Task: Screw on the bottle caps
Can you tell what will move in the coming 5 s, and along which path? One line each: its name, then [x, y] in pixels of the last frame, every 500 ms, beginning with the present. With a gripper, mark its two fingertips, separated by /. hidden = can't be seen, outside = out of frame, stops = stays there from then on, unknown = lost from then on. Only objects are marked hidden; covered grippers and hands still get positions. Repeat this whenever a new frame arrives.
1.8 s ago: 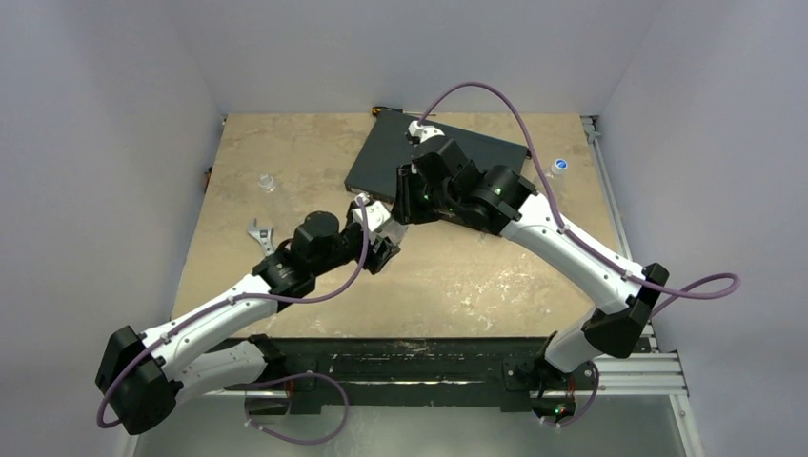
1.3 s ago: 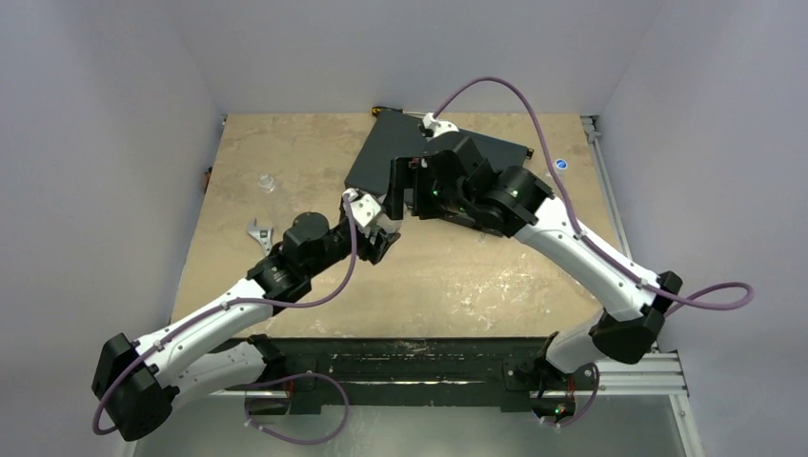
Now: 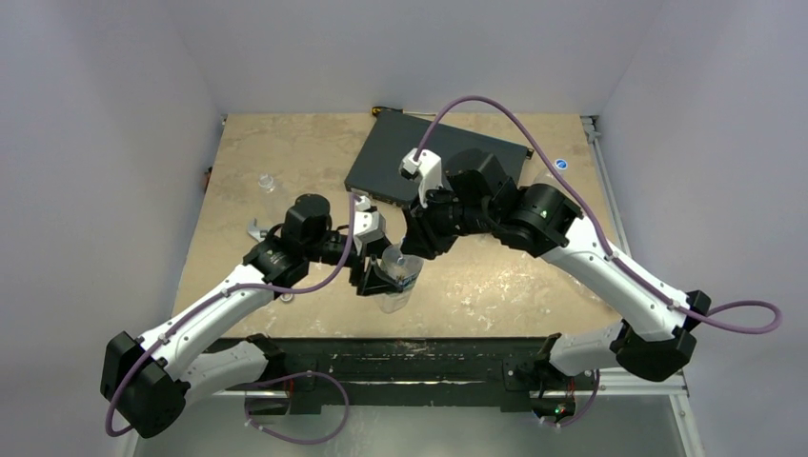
clear bottle with blue label: [400, 274] [400, 250] [435, 239] [509, 243] [523, 236] [523, 236] [523, 236] [523, 236] hidden hidden hidden
robot's left gripper: [404, 262]/[404, 286] [400, 234]/[410, 256] [386, 204]/[408, 231] [368, 186]/[398, 208] [359, 186]/[392, 205] [353, 188]/[387, 205] [341, 184]/[378, 198] [263, 173]/[308, 166] [246, 193]/[284, 181] [264, 202]/[293, 194] [308, 174]/[323, 174]
robot's right gripper: [402, 247]/[409, 239] [402, 221]/[412, 216] [445, 215]/[457, 213] [520, 224]/[531, 226] [529, 214]/[539, 217] [524, 213]/[546, 220] [515, 199]/[555, 211] [472, 175]/[514, 180] [426, 193]/[465, 190] [422, 206]/[459, 202] [408, 218]/[441, 206]

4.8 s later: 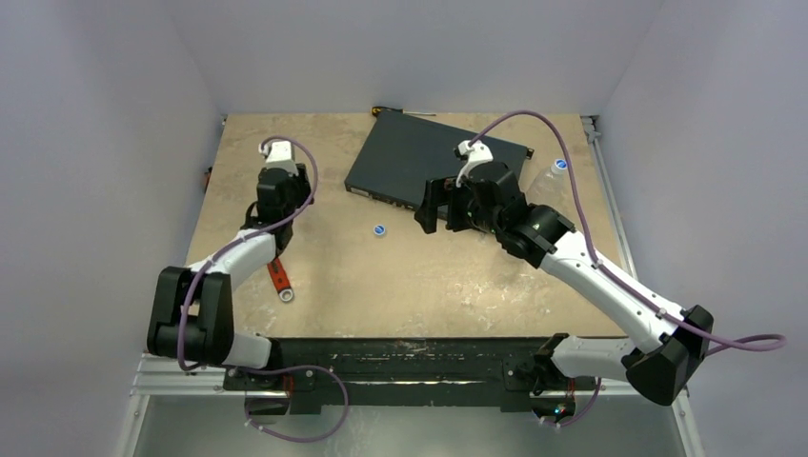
clear unlabelled bottle: hidden [337, 197] [347, 197] [354, 194] [362, 183] [357, 190] [341, 182] [319, 178] [330, 189] [344, 200] [357, 225]
robot's left gripper: [292, 184]/[307, 182] [341, 189]/[352, 191] [359, 203]/[367, 205] [362, 204]/[375, 206] [361, 185]/[373, 191] [365, 187]/[371, 190] [338, 173]/[349, 176] [320, 171]/[333, 178] [334, 182]/[345, 192] [348, 194]/[358, 206] [364, 220]/[372, 233]
robot's right gripper: [416, 215]/[451, 208] [386, 230]/[415, 210] [352, 253]/[380, 229] [356, 240]/[368, 231] [354, 224]/[365, 218] [353, 229]/[363, 224] [366, 218]/[397, 209] [370, 229]/[392, 222] [368, 232]/[386, 226] [375, 230]/[382, 228] [397, 202]/[406, 201]

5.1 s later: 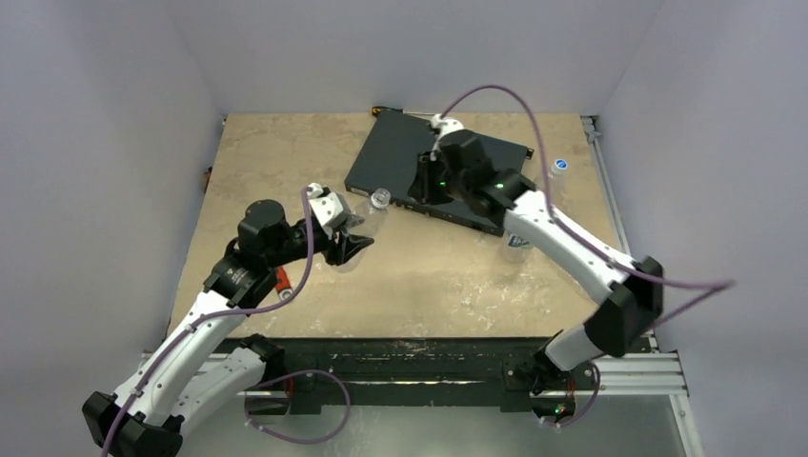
clear unlabelled bottle: [360, 231] [374, 248] [382, 254] [388, 258] [390, 263] [392, 267] [394, 271] [395, 252] [395, 235] [400, 230] [404, 239]
blue and white bottle cap: hidden [429, 204] [419, 223] [415, 230] [417, 236] [419, 240] [421, 242] [417, 223] [416, 212] [422, 203] [427, 208]
robot's left gripper: [366, 224]/[374, 238] [380, 241]/[384, 257] [390, 246]/[393, 263] [397, 251]/[399, 267] [400, 257]/[402, 272] [404, 261]/[405, 276] [407, 267]/[406, 281] [403, 240]/[408, 254] [397, 226]/[406, 239] [400, 217]/[410, 230] [411, 229]/[419, 242]
robot's right gripper: [411, 192]/[419, 191] [427, 212]/[432, 208] [420, 228]/[423, 223] [414, 232]/[417, 228] [416, 239]/[420, 233] [420, 243]/[424, 236] [421, 246]/[425, 239] [416, 219]/[423, 216] [413, 209]/[422, 209] [404, 207]/[424, 208] [411, 207]/[447, 204]

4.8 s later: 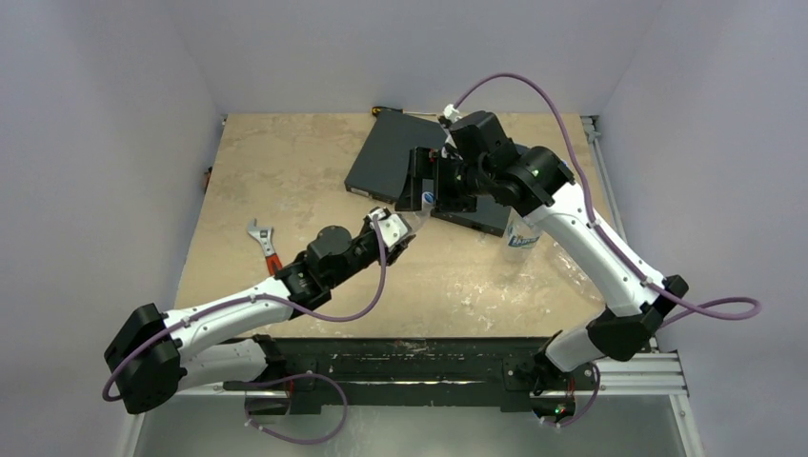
clear unlabelled bottle: [403, 228] [405, 251] [402, 275] [403, 278] [403, 278] [402, 257] [398, 235] [390, 213] [400, 226] [404, 252] [405, 283]
blue and white bottle cap: [427, 198] [427, 220] [424, 245] [423, 251] [423, 251] [421, 230] hidden hidden [419, 203] [422, 226] [425, 258]
robot's left gripper: [405, 220]/[415, 233] [414, 242]/[419, 257] [413, 269]/[413, 284] [413, 272]/[413, 287] [413, 272]/[413, 288] [411, 257]/[414, 272] [399, 215]/[409, 227] [388, 203]/[400, 213] [400, 212]/[411, 224] [416, 256]/[420, 270] [416, 278]/[416, 293]
robot's right gripper: [398, 206]/[434, 208] [424, 225]/[449, 208] [424, 245]/[435, 223] [419, 249]/[427, 232] [420, 250]/[425, 238] [420, 235]/[426, 229] [409, 197]/[418, 195] [400, 182]/[413, 183] [401, 191]/[436, 189] [420, 227]/[438, 212] [422, 256]/[432, 237]

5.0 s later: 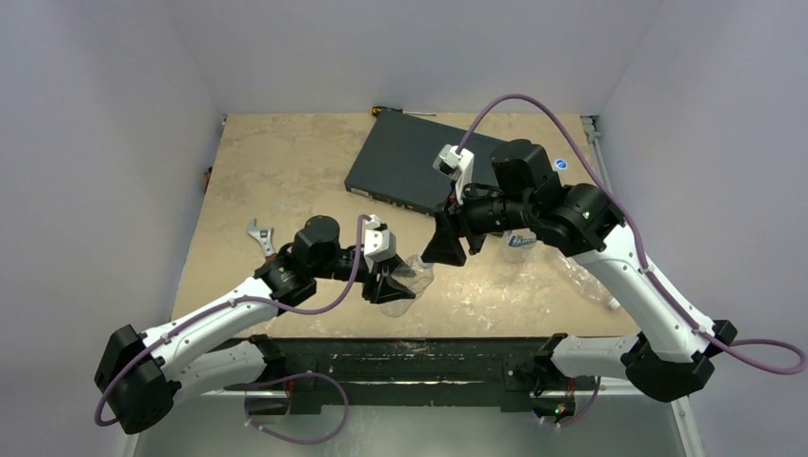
clear unlabelled bottle: [405, 285] [405, 286] [405, 287] [401, 250] [394, 220] [386, 206] [402, 227] [417, 248] stops
blue and white bottle cap: [425, 260] [425, 259] [425, 259] hidden hidden hidden [422, 208] [425, 212] [427, 212] [426, 208] [425, 203]
robot's left gripper: [416, 278]/[416, 293] [416, 279]/[416, 294] [416, 280]/[415, 294] [410, 252]/[415, 266] [390, 215]/[401, 226] [385, 192]/[398, 201] [407, 213]/[417, 224] [423, 242]/[428, 255] stops
robot's right gripper: [422, 257]/[432, 239] [424, 260]/[432, 247] [425, 258]/[430, 249] [419, 234]/[427, 229] [402, 198]/[412, 198] [387, 179]/[417, 184] [407, 186]/[442, 181] [410, 187]/[438, 172] [397, 192]/[416, 172] [403, 214]/[417, 194] [397, 217]/[410, 197]

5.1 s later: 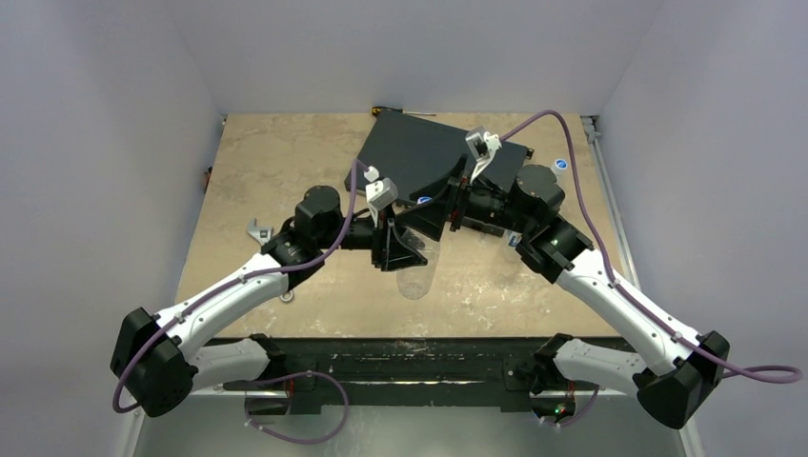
clear unlabelled bottle: [418, 252] [416, 250] [411, 246] [406, 247] stops
blue and white bottle cap: [424, 202] [421, 200] [416, 198] [411, 198] [409, 197] [411, 198] [410, 199] [404, 195] [404, 196] [404, 197] hidden
robot's left gripper: [425, 248]/[427, 259] [425, 246]/[427, 257] [417, 242]/[419, 251] [410, 242]/[412, 252] [412, 243]/[412, 253] [415, 243]/[415, 253] [413, 244]/[413, 254] stops
robot's right gripper: [397, 216]/[409, 197] [397, 218]/[409, 198] [400, 217]/[414, 197] [410, 220]/[425, 196] [387, 206]/[404, 186] [378, 217]/[391, 193] [394, 223]/[409, 198] [402, 222]/[418, 196] [381, 215]/[395, 191] [385, 210]/[393, 194] [389, 204]/[394, 197]

